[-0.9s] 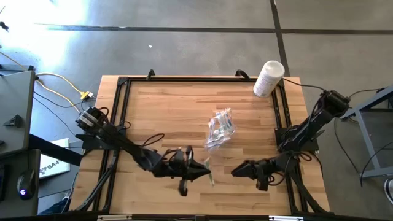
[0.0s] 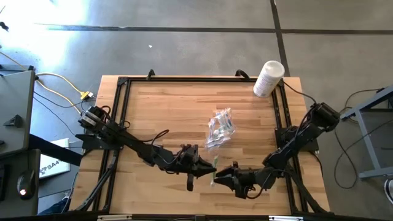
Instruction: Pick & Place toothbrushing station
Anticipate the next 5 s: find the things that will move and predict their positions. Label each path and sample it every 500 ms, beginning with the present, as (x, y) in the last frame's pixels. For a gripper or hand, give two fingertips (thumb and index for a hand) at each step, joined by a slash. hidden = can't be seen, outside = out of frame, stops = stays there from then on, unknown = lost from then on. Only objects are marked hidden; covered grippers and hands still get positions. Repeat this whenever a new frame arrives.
green wrapped toothbrush: (214, 170) (214, 170) (214, 169) (217, 167) (230, 149) (242, 132) (239, 119) (236, 119) (232, 120) stops
robot's left gripper: (217, 169)/(217, 170) (217, 170)/(217, 170) (217, 167)/(217, 168) (216, 161)/(216, 170) (203, 158)/(206, 168) (197, 158)/(200, 168) (195, 155)/(199, 164) stops
robot's right gripper: (215, 175)/(214, 180) (212, 172)/(211, 176) (210, 172)/(210, 172) (213, 171)/(213, 171) (229, 157)/(229, 157) (245, 134)/(245, 133) (239, 116)/(239, 115) (236, 115)/(236, 114) (232, 116)/(233, 116) (230, 119)/(231, 118) (229, 122)/(231, 117)

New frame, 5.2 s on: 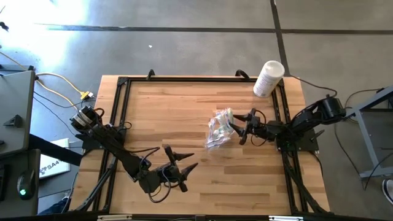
human hand: outside outside outside outside outside outside (2, 183)/(11, 177) (12, 178)/(24, 175) (15, 177)/(26, 174) (16, 177)/(28, 175) (18, 177)/(29, 175)
robot's left gripper: (195, 155)/(198, 164) (186, 147)/(191, 155) (166, 128)/(167, 130) (154, 120)/(154, 120) (157, 128)/(157, 128) (156, 139)/(156, 139) (149, 140)/(149, 140) (152, 144)/(152, 144) (151, 149)/(151, 149) (153, 145)/(153, 145) (153, 145)/(153, 145)
robot's right gripper: (229, 123)/(232, 116) (236, 128)/(240, 120) (243, 131)/(245, 125) (244, 123)/(244, 123) stops

